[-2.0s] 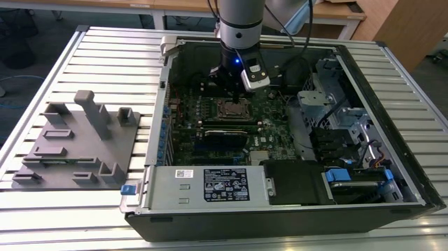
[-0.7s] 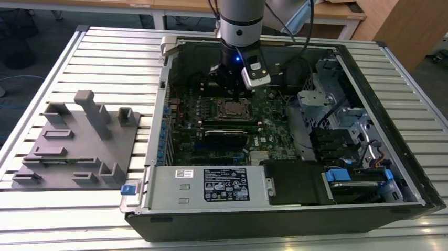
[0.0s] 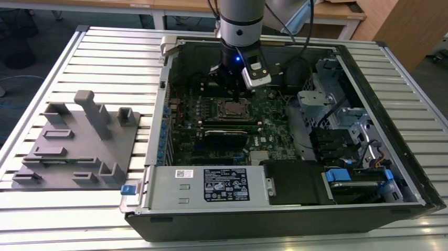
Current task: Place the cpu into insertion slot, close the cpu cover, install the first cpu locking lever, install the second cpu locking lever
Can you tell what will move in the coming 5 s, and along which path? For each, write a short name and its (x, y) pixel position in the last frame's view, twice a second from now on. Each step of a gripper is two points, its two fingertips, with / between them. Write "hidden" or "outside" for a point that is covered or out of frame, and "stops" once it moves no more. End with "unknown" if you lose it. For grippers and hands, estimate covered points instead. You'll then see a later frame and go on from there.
gripper: (237, 101)/(237, 101) (237, 101)/(237, 101) (238, 103)/(237, 103) (238, 104)/(238, 104) (238, 106)/(238, 106) (238, 108)/(238, 108) stops

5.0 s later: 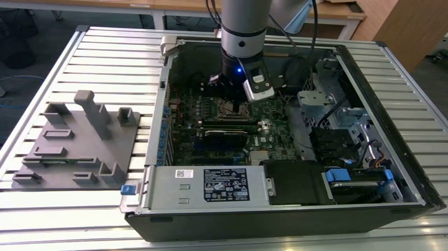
gripper: (237, 111)/(237, 111) (237, 111)/(237, 111) (236, 111)/(236, 111) (233, 112)/(233, 112) (231, 112)/(231, 112) (231, 114)/(231, 114) (230, 115)/(230, 115) (229, 115)/(229, 115) stops

